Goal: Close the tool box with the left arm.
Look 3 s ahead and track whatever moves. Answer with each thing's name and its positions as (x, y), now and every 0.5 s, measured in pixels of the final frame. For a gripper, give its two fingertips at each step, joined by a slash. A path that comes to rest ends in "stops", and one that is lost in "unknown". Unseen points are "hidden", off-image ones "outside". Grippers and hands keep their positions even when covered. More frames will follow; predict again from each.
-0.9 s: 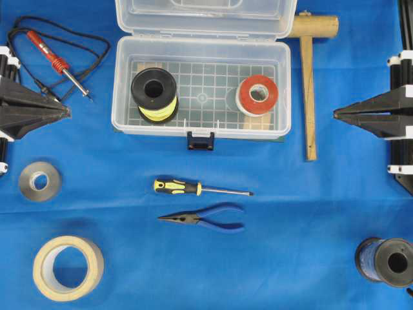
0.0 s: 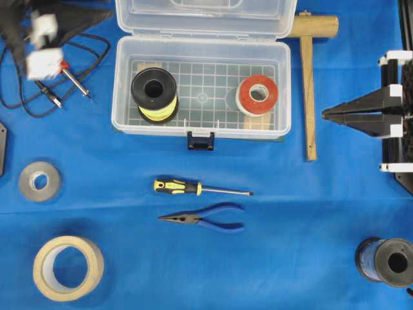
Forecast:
clear plastic tool box lid: (206, 15) (206, 15) (208, 16) (212, 16) (216, 17) (213, 37) (205, 69)
left gripper: (113, 12)/(113, 15) outside outside outside (165, 0)/(169, 46) (150, 32)/(152, 77) (124, 84)/(124, 129)
right gripper: (322, 113)/(322, 116) (316, 116)/(316, 120) (312, 117)/(312, 121) (312, 115)/(312, 119) (312, 113)/(312, 117) stops

